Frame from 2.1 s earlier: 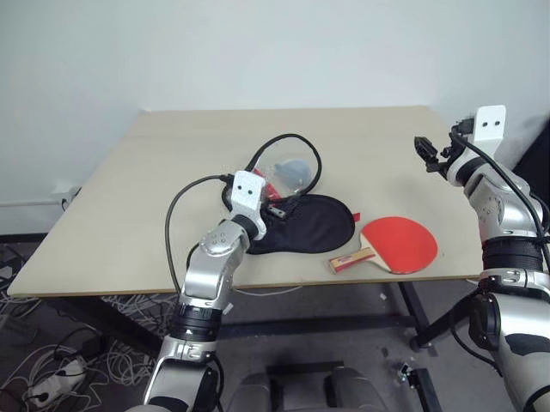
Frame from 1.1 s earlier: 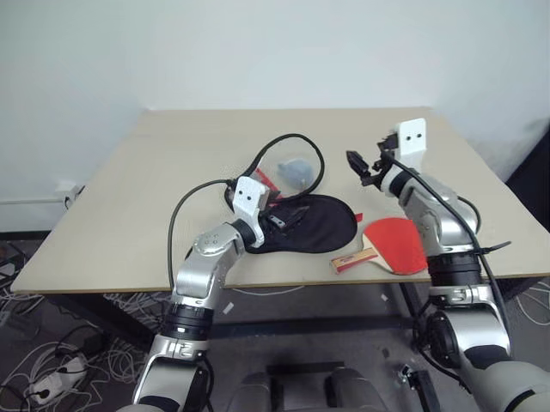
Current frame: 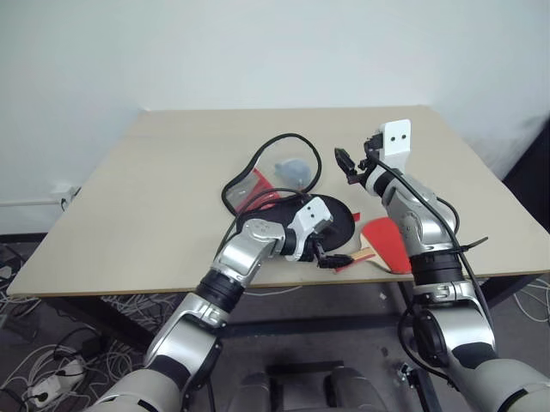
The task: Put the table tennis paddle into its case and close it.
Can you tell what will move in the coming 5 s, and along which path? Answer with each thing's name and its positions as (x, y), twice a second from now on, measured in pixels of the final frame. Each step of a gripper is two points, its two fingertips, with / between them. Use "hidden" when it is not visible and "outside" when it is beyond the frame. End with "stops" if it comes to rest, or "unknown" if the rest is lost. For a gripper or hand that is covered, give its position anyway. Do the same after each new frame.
left gripper: (341, 232)/(354, 259) (356, 240)/(363, 270) (357, 239)/(362, 267) (357, 240)/(363, 267) (358, 241)/(364, 267) (358, 242)/(362, 262) (358, 244)/(360, 258) (359, 244)/(361, 258) (361, 240)/(364, 266) (361, 243)/(363, 269) (357, 245)/(359, 262)
right gripper: (335, 148)/(367, 142) (346, 143)/(379, 138) (353, 149)/(385, 143) (372, 192)/(394, 177) (375, 228)/(388, 204) (377, 222)/(390, 197) (379, 217)/(392, 191) (378, 214)/(392, 188) (374, 214)/(388, 188) (370, 212)/(386, 187) (369, 209)/(386, 185)

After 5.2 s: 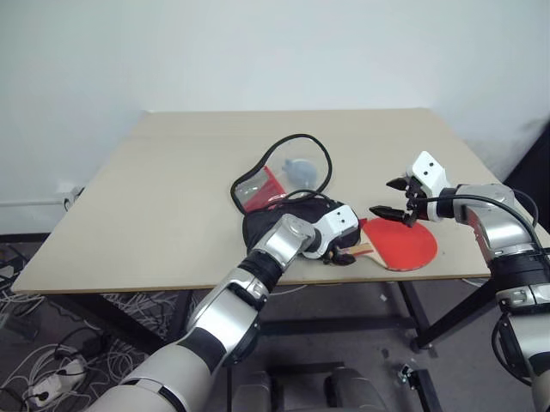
red table tennis paddle: (388, 245) (387, 243) (388, 243) (388, 243) (388, 243) (389, 243) (390, 242) (393, 237) (387, 229) (383, 234) (385, 239)
left gripper: (355, 245)/(357, 259) (355, 233)/(361, 253) (357, 233)/(363, 256) (357, 237)/(362, 260) (357, 239)/(362, 263) (357, 240)/(361, 259) (357, 241)/(360, 256) (359, 235)/(363, 247) (359, 223)/(364, 233) (354, 224)/(357, 232) (353, 231)/(355, 241)
right gripper: (369, 209)/(386, 184) (367, 208)/(384, 184) (367, 208)/(384, 184) (367, 208)/(385, 184) (368, 209)/(386, 185) (371, 203)/(390, 179) (374, 197)/(394, 173) (377, 191)/(399, 168) (387, 180)/(411, 158) (392, 175)/(418, 154) (391, 176)/(417, 156)

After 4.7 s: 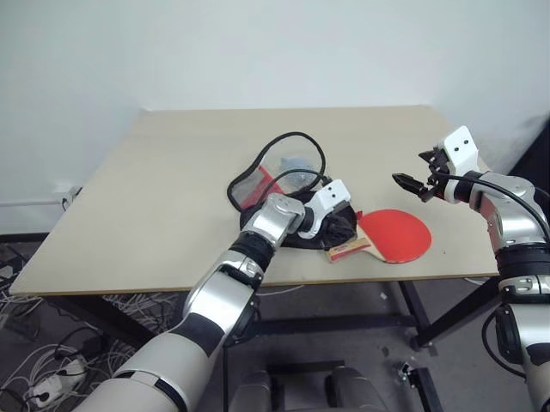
red table tennis paddle: (384, 239) (385, 240) (386, 240) (394, 249) (388, 241) (382, 233) (379, 233) (379, 237) (378, 239) (380, 239) (383, 246)
left gripper: (352, 227)/(354, 235) (353, 234)/(356, 244) (354, 240)/(357, 253) (355, 247)/(359, 260) (353, 238)/(357, 250) (352, 229)/(355, 239) (349, 230)/(352, 240) (347, 236)/(349, 245) (346, 239)/(347, 252) (351, 242)/(352, 266) (351, 244)/(351, 259)

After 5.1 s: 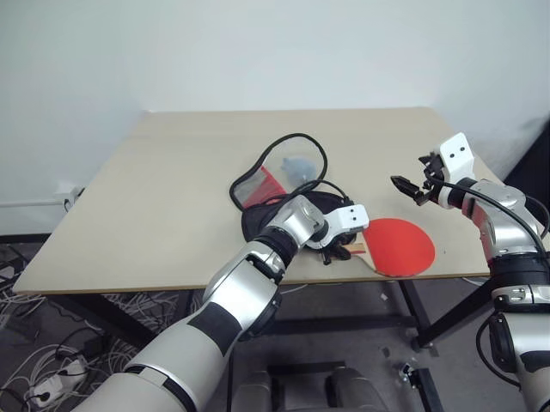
red table tennis paddle: (384, 248) (397, 238) (371, 218) (337, 212) (317, 214) (306, 217) stops
left gripper: (351, 244)/(351, 257) (357, 238)/(360, 251) (331, 218)/(336, 230) (299, 211)/(304, 222) (282, 212)/(285, 223) (273, 215)/(276, 226) (275, 213)/(278, 226) (278, 202)/(282, 220) (272, 163)/(283, 175) (264, 169)/(273, 180) (262, 183)/(270, 194)
right gripper: (390, 177)/(418, 159) (390, 177)/(418, 159) (396, 165)/(425, 147) (401, 163)/(430, 146) (402, 168)/(430, 152) (401, 170)/(429, 154) (401, 171)/(429, 154) (398, 173)/(425, 156) (385, 179)/(411, 161) (374, 201)/(396, 181) (361, 229)/(378, 205)

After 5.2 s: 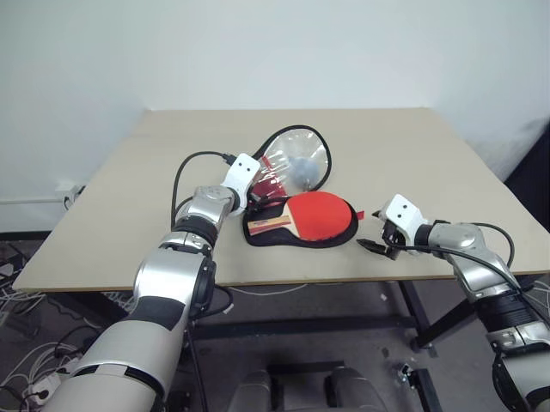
red table tennis paddle: (305, 218) (305, 218) (305, 218) (305, 217) (307, 218) (322, 232) (332, 242) (333, 243) (333, 243) (330, 241) (328, 240)
black paddle case with clear lid: (294, 191) (294, 191) (293, 191) (293, 189) (295, 190) (310, 203) (320, 211) (320, 212) (321, 213) (317, 211) (314, 209)
blue plush keychain: (302, 171) (302, 171) (302, 171) (302, 171) (303, 172) (315, 182) (322, 188) (322, 188) (323, 188) (321, 187) (319, 186)
left gripper: (261, 188)/(269, 200) (262, 188)/(269, 200) (266, 185)/(277, 196) (266, 185)/(278, 195) (269, 185)/(281, 196) (272, 186)/(284, 197) (274, 187)/(286, 198) (274, 187)/(286, 198) (272, 183)/(284, 193) (260, 179)/(271, 187) (262, 183)/(273, 191)
right gripper: (356, 240)/(371, 215) (347, 247)/(357, 216) (340, 245)/(348, 215) (340, 236)/(345, 223) (343, 239)/(346, 230) (361, 257)/(364, 248) (371, 268)/(374, 259) (370, 274)/(372, 257) (362, 250)/(368, 228) (355, 230)/(365, 209) (353, 231)/(362, 210)

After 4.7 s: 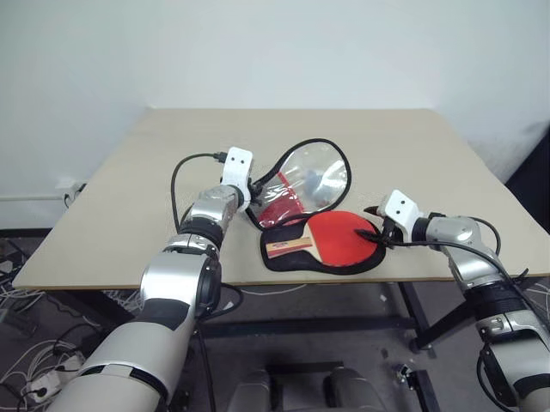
black paddle case with clear lid: (314, 209) (315, 209) (314, 209) (317, 210) (320, 211) (321, 218) (321, 228) (322, 238) (322, 242) stops
left gripper: (253, 178)/(263, 185) (269, 186)/(280, 195) (226, 167)/(251, 170) (237, 184)/(255, 188) (258, 195)/(268, 199) (269, 209)/(275, 214) (271, 219)/(276, 227) (273, 230)/(277, 239) (277, 237)/(283, 253) (259, 252)/(264, 272) (282, 209)/(293, 227)
right gripper: (354, 230)/(363, 209) (352, 231)/(362, 210) (352, 232)/(362, 211) (352, 234)/(363, 214) (352, 235)/(364, 215) (366, 225)/(379, 208) (380, 213)/(389, 201) (393, 202)/(400, 194) (394, 199)/(400, 191) (392, 198)/(398, 190) (388, 198)/(394, 189)

